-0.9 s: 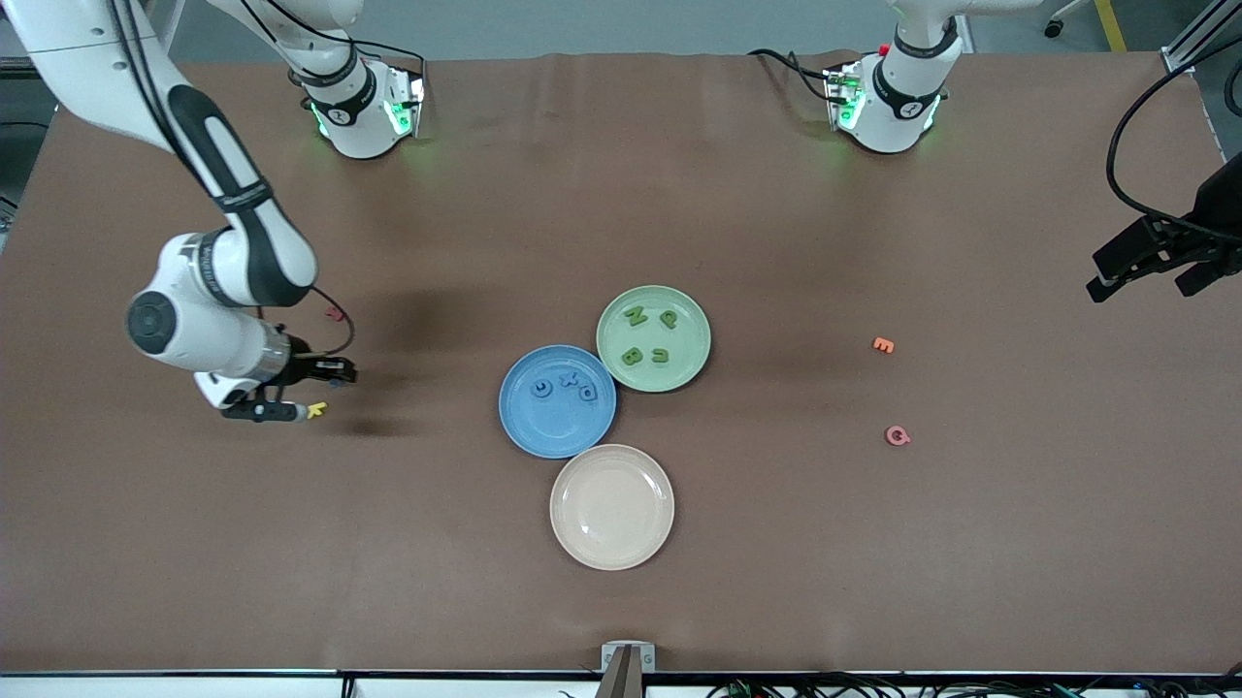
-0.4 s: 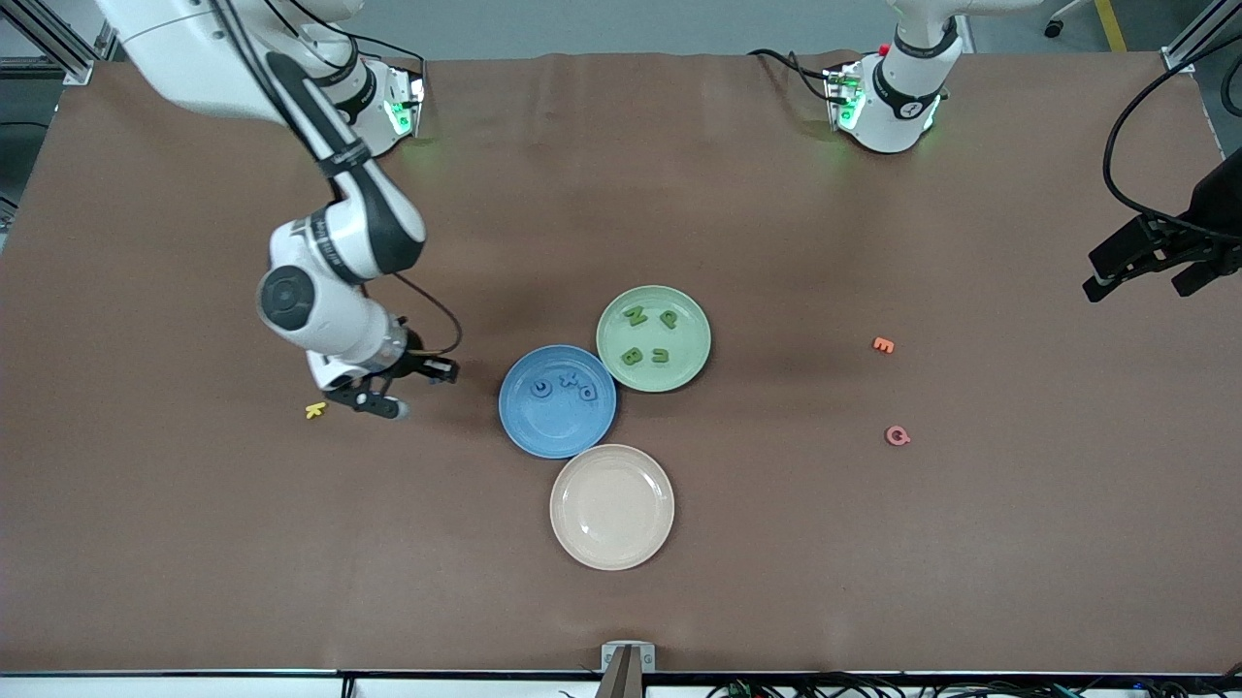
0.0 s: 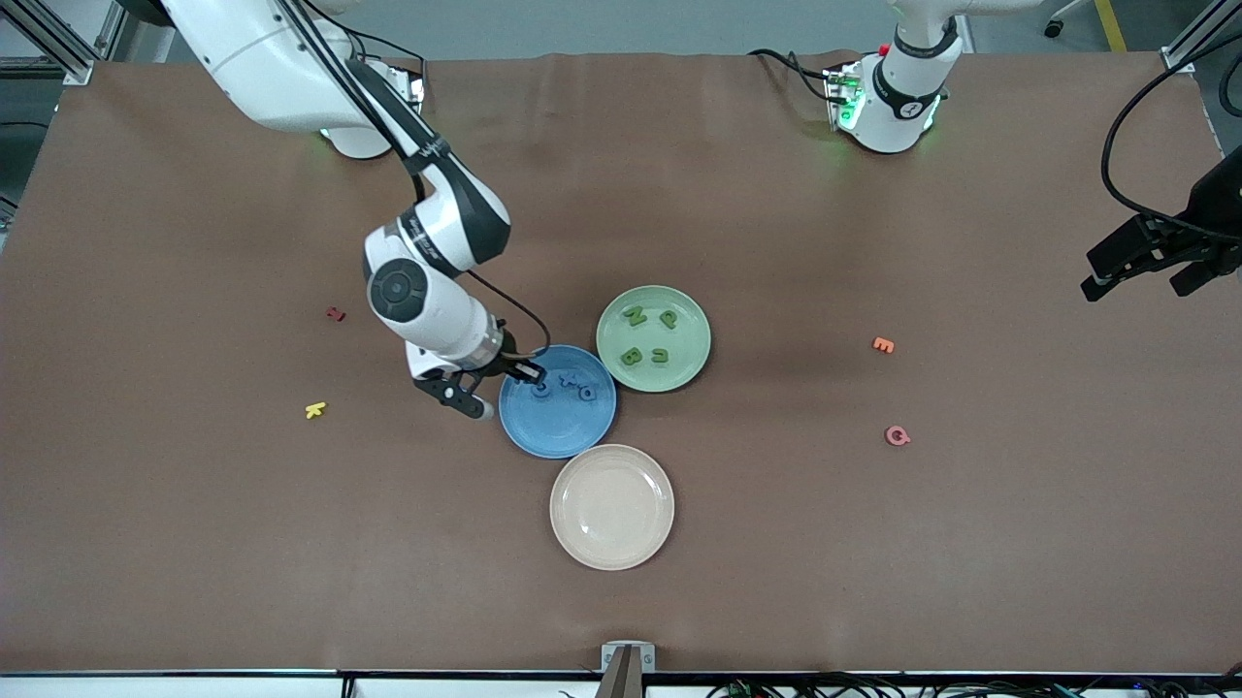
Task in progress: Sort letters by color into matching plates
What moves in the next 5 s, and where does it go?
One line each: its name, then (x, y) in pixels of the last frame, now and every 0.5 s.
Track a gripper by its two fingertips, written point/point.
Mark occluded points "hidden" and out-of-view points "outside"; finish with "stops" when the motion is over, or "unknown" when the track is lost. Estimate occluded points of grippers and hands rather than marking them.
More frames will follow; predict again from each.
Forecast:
blue letter E: (538, 378) (557, 399) (558, 406) stops
robot's right gripper: (516, 370)/(538, 380) (545, 389)/(566, 401) (543, 395)/(564, 407) (533, 390)/(571, 413) (526, 393)/(568, 417) (473, 395)/(522, 413) (363, 372)/(420, 380) (264, 323)/(328, 326) (150, 303)/(222, 301) (106, 301)/(184, 299) (119, 283)/(196, 279)

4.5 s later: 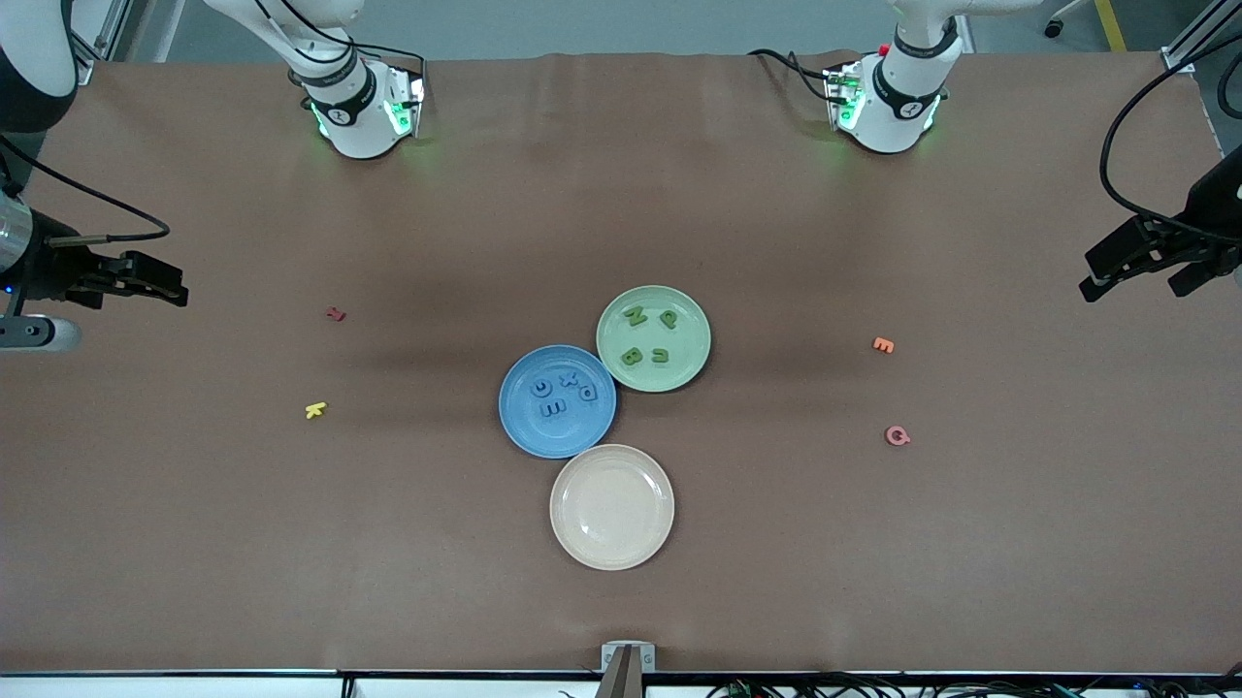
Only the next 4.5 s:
robot's right gripper: (107, 301)/(184, 298) (118, 280)/(195, 276) (103, 244)/(183, 242) (94, 228)/(174, 226) (69, 191)/(152, 189) (77, 191)/(159, 187) (61, 200)/(143, 196) (56, 198)/(139, 195) (61, 199)/(144, 196) (66, 200)/(149, 196)

